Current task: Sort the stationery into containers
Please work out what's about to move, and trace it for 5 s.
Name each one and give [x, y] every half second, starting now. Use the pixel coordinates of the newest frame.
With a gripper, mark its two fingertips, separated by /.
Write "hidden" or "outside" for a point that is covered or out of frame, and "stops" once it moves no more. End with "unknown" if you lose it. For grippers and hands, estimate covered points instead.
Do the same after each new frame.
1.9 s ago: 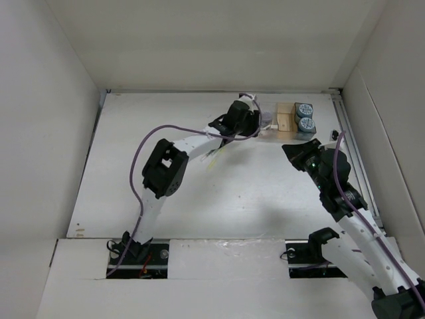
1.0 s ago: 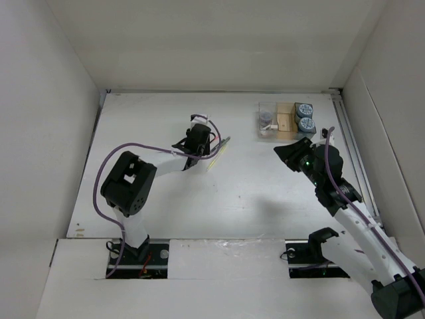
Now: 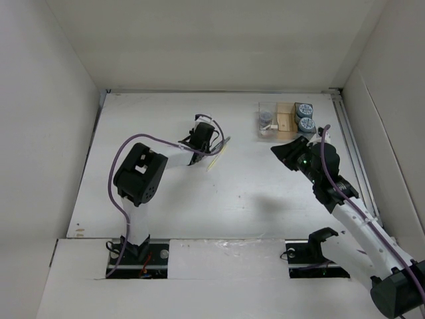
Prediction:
pink highlighter pen: hidden hidden hidden [239, 151] [245, 152] [262, 136] hidden hidden hidden hidden [286, 123]
robot's left gripper: [200, 146]/[204, 146] [200, 145]/[202, 146] [218, 138]/[220, 138] [237, 158]/[238, 158] [240, 162]/[241, 162] [230, 158]/[243, 162] [221, 156]/[234, 158] [219, 156]/[231, 158] [216, 156]/[222, 157] [209, 153]/[212, 153] [203, 153]/[210, 153]
robot's right gripper: [272, 147]/[275, 150] [271, 146]/[274, 149] [251, 150]/[260, 155] [241, 154]/[248, 159] [240, 152]/[241, 152] [257, 128]/[258, 128] [298, 121]/[299, 122] [303, 114]/[304, 115] [291, 116]/[294, 117] [289, 109]/[294, 112] [252, 139]/[252, 139]

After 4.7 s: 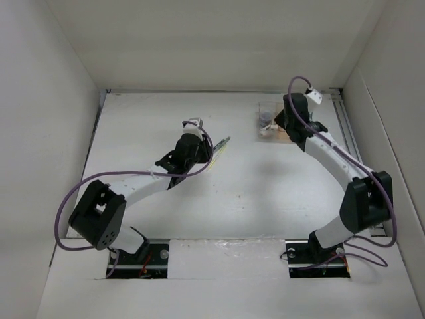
yellow highlighter pen: [216, 158] [216, 158] [216, 158] [222, 156] [229, 154] [236, 152] [243, 153] [243, 153] [266, 136] [293, 122] [291, 125]
robot's left gripper: [207, 150]/[212, 150] [204, 155]/[212, 155] [207, 164]/[215, 164] [212, 164]/[216, 164] [216, 164]/[218, 165] [231, 161]/[234, 162] [237, 163]/[239, 163] [237, 164]/[239, 165] [227, 155]/[238, 158] [221, 155]/[232, 157] [222, 157]/[232, 158]
robot's right gripper: [281, 116]/[281, 116] [244, 146]/[246, 147] [241, 147]/[246, 149] [240, 147]/[245, 150] [239, 146]/[246, 149] [243, 145]/[253, 151] [242, 154]/[245, 157] [241, 154]/[242, 155] [265, 136]/[266, 136] [301, 107]/[302, 107] [300, 116]/[301, 116]

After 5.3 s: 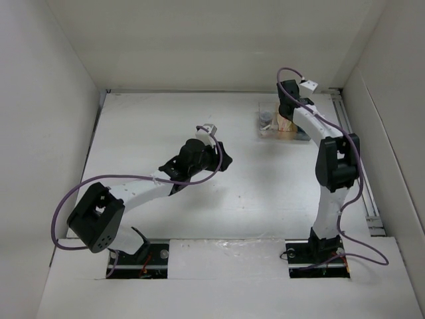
black and clear pen: hidden hidden [208, 146] [208, 146] hidden hidden [214, 144] [218, 143] [236, 136] [272, 114] hidden
robot's left gripper: [221, 157]/[231, 159] [219, 157]/[226, 158] [209, 157]/[217, 157] [200, 162]/[205, 161] [205, 158]/[213, 157] [205, 158]/[208, 158] [199, 162]/[202, 161] [216, 158]/[219, 158] [218, 158]/[224, 159] [216, 157]/[226, 158] [213, 157]/[222, 157]
robot's right gripper: [296, 116]/[296, 116] [288, 115]/[289, 116] [288, 114]/[292, 116] [272, 119]/[272, 119] [248, 137]/[255, 140] [247, 140]/[249, 141] [239, 139]/[247, 143] [220, 148]/[228, 152] [221, 148]/[221, 149] [277, 115]/[278, 116] [292, 121]/[293, 121]

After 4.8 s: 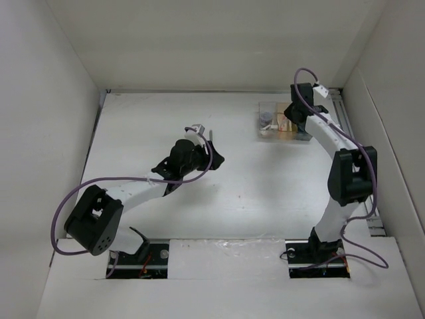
grey-green pen: [211, 142] [211, 142] [211, 142] [211, 142] hidden hidden hidden [228, 151] [241, 143] [275, 124] [289, 122]
robot's left gripper: [213, 158]/[223, 158] [211, 158]/[221, 158] [209, 156]/[219, 156] [204, 154]/[214, 153] [206, 152]/[214, 151] [209, 147]/[211, 147] [212, 157]/[215, 157] [226, 162]/[227, 162] [221, 160]/[236, 162] [217, 156]/[234, 160] [217, 157]/[233, 161]
robot's right gripper: [292, 114]/[292, 115] [294, 118]/[295, 119] [287, 119]/[290, 122] [287, 117]/[293, 121] [267, 126]/[269, 128] [250, 137]/[255, 140] [235, 140]/[247, 147] [223, 151]/[231, 155] [227, 150]/[229, 151] [292, 114]/[293, 115] [297, 115]/[298, 116]

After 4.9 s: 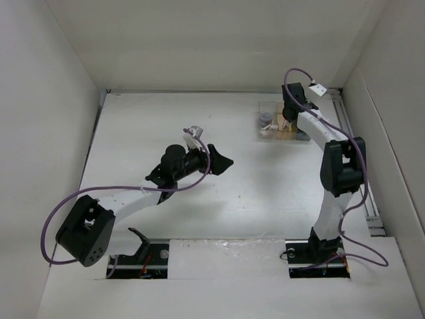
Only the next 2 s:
robot's left gripper: [217, 157]/[233, 161] [217, 157]/[233, 161] [215, 157]/[232, 161] [205, 153]/[223, 155] [188, 153]/[208, 149]
robot's right gripper: [298, 114]/[299, 115] [290, 117]/[292, 118] [285, 117]/[294, 122] [281, 127]/[283, 129] [246, 165]/[263, 173]

